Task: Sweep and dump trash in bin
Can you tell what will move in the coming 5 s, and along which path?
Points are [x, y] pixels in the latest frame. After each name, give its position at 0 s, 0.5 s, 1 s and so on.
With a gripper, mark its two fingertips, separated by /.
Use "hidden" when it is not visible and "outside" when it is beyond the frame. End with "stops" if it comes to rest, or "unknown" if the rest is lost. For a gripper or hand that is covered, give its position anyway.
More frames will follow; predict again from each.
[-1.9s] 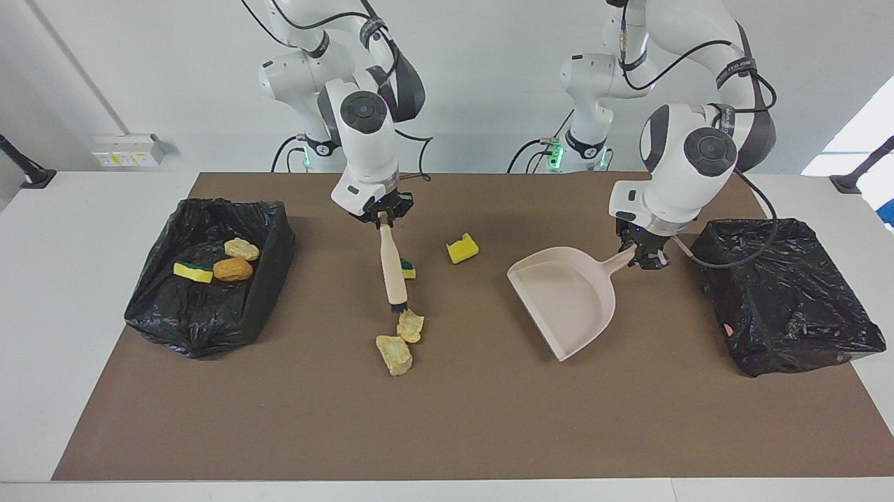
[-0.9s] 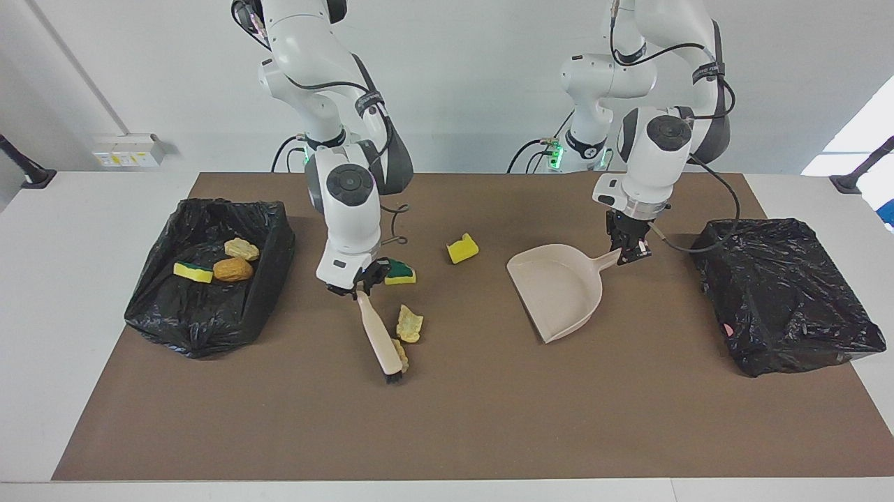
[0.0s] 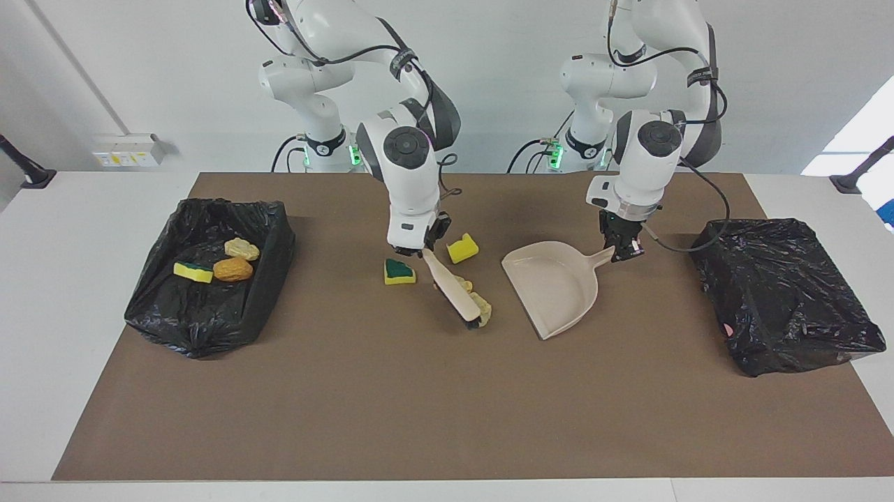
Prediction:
beige hand brush: [450, 287] [404, 276] [373, 263] [388, 267] [436, 277] [486, 264] [477, 241] [439, 225] [431, 222] [444, 232] [444, 252]
beige dustpan: [555, 284] [538, 283] [525, 281] stops
green and yellow sponge: [400, 272] [400, 272] [400, 270] [411, 274] [452, 281] [507, 268] [516, 260] stops
pale yellow bread piece: [476, 308] [474, 309] [472, 310] [472, 310] [484, 318] [501, 319] [509, 307] [499, 304] [486, 296] stops
pale yellow bread piece: [457, 286] [454, 286] [453, 286] [453, 286] [478, 290] [517, 291] [530, 281] stops
robot's left gripper: [608, 251]/[615, 261] [601, 251]/[608, 260] [573, 247]/[579, 256] [573, 247]/[579, 256] [573, 247]/[579, 256] [573, 247]/[580, 256] [573, 247]/[580, 256] [578, 254]/[584, 263] stops
robot's right gripper: [419, 255]/[428, 250] [384, 234]/[395, 233] [376, 225]/[386, 226] [389, 230]/[398, 231] [432, 246]/[442, 246] [477, 231]/[486, 228] [451, 206]/[461, 203] [433, 185]/[443, 185] [431, 184]/[440, 184] [453, 199]/[462, 201] [456, 215]/[465, 217]

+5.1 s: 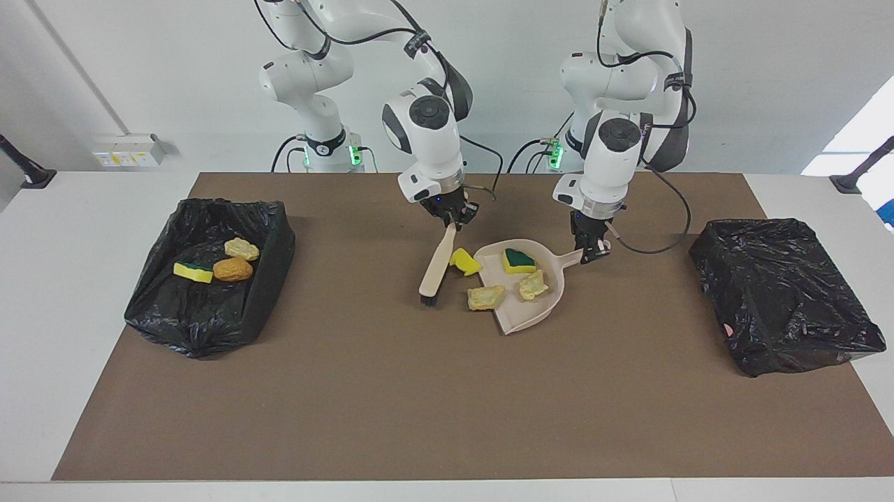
beige hand brush: [437, 262] [429, 279] [437, 269] [479, 261] [485, 257] [463, 246] [465, 223] [485, 212] stops
beige dustpan: [524, 283] [524, 283] [524, 283] [524, 283] [529, 284] [539, 287] [565, 291] [623, 283] [701, 264] [777, 249] [819, 247]
yellow sponge: [464, 261] [465, 278] [466, 277] [506, 253] [514, 253] [516, 262] [539, 267] [589, 260] [663, 241] [735, 225] [773, 226]
green and yellow sponge: [518, 261] [518, 261] [518, 261] [526, 264] [531, 266] [539, 269] [564, 272] [617, 264] [691, 244] [763, 229] [803, 227]
pale yellow bread piece: [486, 297] [486, 297] [487, 297] [511, 288] [520, 284] [527, 287] [554, 292] [611, 287] [689, 270] [763, 255] [804, 252]
pale yellow bread piece: [532, 284] [532, 284] [532, 285] [542, 286] [548, 287] [558, 290] [587, 292] [647, 282] [724, 262] [798, 246] [842, 242]
robot's left gripper: [579, 253]/[584, 263] [579, 253]/[584, 263] [579, 253]/[585, 263] [580, 254]/[585, 263] [584, 254]/[591, 263] [589, 255]/[596, 264] [614, 251]/[623, 260] [667, 232]/[679, 241] [737, 204]/[750, 213] [815, 191]/[830, 200] [856, 187]/[872, 194]
robot's right gripper: [450, 226]/[459, 228] [433, 240]/[443, 241] [422, 235]/[432, 233] [454, 236]/[463, 233] [470, 225]/[479, 221] [440, 212]/[450, 209] [456, 183]/[466, 182] [478, 181]/[487, 180] [481, 189]/[492, 189] [466, 177]/[499, 178] [416, 166]/[457, 161]

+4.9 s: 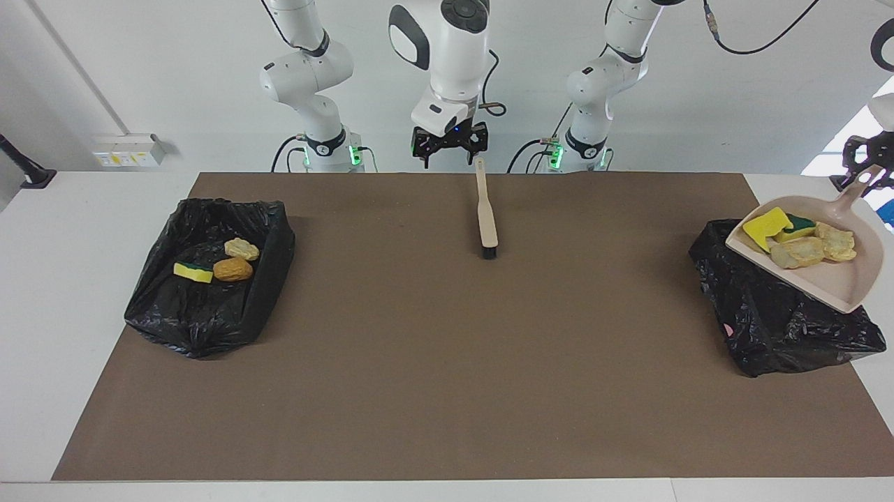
beige dustpan: [813, 247] [851, 246] [858, 252] [864, 253] [874, 253] [853, 264] [819, 241] [764, 255] [701, 278] [597, 301] [509, 331]
yellow sponge: [767, 226] [804, 227] [795, 237] [779, 254] [784, 257] [784, 257] hidden hidden [784, 257] stops
green and yellow sponge: [796, 227] [837, 226] [828, 241] [816, 256] [812, 271] hidden hidden hidden [812, 271] stops
pale yellow bread piece: [798, 252] [835, 251] [801, 271] [759, 286] [760, 286] [760, 286] [760, 286] hidden [760, 286] stops
pale yellow bread piece: [835, 243] [877, 242] [849, 262] [801, 309] [816, 317] stops
robot's left gripper: [849, 185]/[866, 193] outside outside outside outside outside outside [817, 181]/[836, 189] [709, 195]/[727, 199] [580, 226]/[596, 229] [494, 266]/[507, 267]
robot's right gripper: [425, 166]/[465, 162] [351, 176]/[397, 167] [275, 187]/[324, 179] [222, 190]/[274, 189] [221, 183]/[270, 189] [219, 169]/[270, 174] stops

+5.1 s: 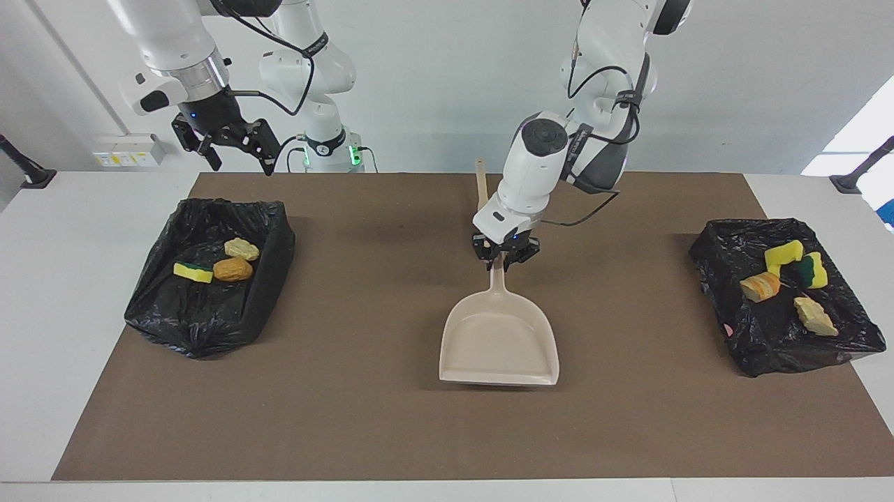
robot's left gripper: [489, 269]/[502, 270] [475, 271]/[488, 272] [471, 269]/[483, 268] [465, 269]/[497, 268] [496, 271]/[535, 267] [564, 249]/[606, 246] [613, 234]/[657, 232] [646, 215]/[691, 212] [677, 188]/[724, 185] [687, 165]/[735, 164] [689, 157]/[737, 156]

